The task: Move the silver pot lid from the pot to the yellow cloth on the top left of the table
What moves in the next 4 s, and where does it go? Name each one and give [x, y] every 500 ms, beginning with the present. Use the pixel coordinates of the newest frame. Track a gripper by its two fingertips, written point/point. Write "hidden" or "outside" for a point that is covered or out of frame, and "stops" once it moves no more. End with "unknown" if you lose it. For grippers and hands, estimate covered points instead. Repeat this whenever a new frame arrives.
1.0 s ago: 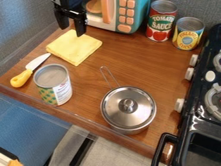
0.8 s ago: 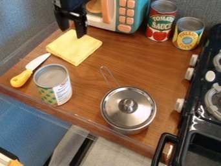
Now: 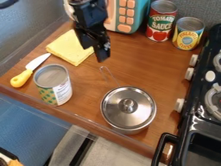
silver pot lid: [128, 107] [128, 107] [128, 107] [129, 96] [130, 85] [128, 66] [108, 30] [89, 24] [78, 35]
black robot gripper: [87, 48]/[103, 61] [106, 73]/[122, 90] [114, 91]/[130, 108] [119, 87]/[131, 102] [124, 83]/[132, 96] [124, 70]/[129, 79] [105, 33]/[110, 41] [86, 27]/[90, 34] [75, 36]/[79, 43]

